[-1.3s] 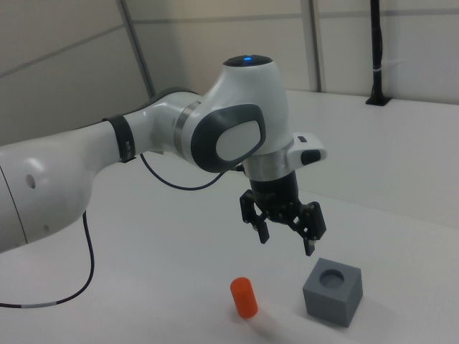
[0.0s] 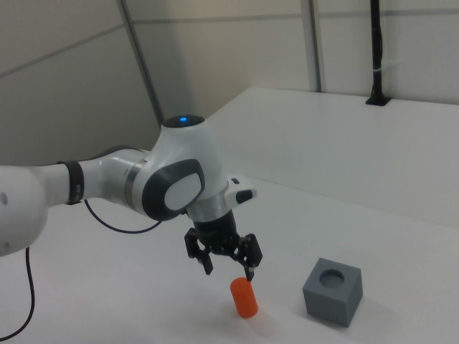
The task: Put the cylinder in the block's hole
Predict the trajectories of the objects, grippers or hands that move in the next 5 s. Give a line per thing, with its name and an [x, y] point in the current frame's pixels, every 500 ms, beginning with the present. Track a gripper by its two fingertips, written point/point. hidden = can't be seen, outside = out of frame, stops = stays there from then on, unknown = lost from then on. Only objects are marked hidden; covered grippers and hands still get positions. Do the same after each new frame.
orange cylinder: [244, 297] [246, 291] [248, 284] [283, 274] [326, 262] [328, 265] [329, 267] stops
gripper: [250, 278]/[212, 273] [258, 295]/[222, 290] [253, 288]/[233, 286] [300, 245]/[279, 240] [335, 260]/[313, 254] [341, 263]/[320, 256] [335, 268]/[314, 262] [342, 264]/[305, 253] [334, 251]/[293, 238] [327, 247]/[285, 232] [326, 248]/[285, 233]

